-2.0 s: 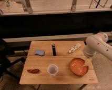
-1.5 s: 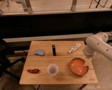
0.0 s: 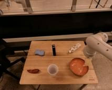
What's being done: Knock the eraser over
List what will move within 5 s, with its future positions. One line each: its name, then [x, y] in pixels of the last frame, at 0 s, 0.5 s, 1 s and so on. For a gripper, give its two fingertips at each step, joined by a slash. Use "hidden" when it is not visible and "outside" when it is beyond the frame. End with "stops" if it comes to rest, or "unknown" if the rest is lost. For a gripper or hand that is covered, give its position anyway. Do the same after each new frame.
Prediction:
robot's right gripper: [86, 66]/[82, 53] [86, 66]/[82, 53] [86, 66]/[82, 53] [86, 66]/[82, 53] [86, 66]/[82, 53] [86, 66]/[82, 53] [86, 66]/[82, 53] [86, 66]/[82, 53] [86, 66]/[82, 53] [86, 66]/[82, 53] [82, 62]/[79, 50]

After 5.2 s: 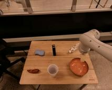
robot's right gripper: [82, 62]/[78, 50] [77, 60]/[74, 49] [75, 59]/[71, 48] [72, 59]/[68, 48] [71, 58]/[67, 47] [70, 58]/[65, 47] [69, 57]/[65, 47] [68, 57]/[64, 47] [68, 56]/[64, 46] [68, 56]/[63, 46] [67, 55]/[63, 46]

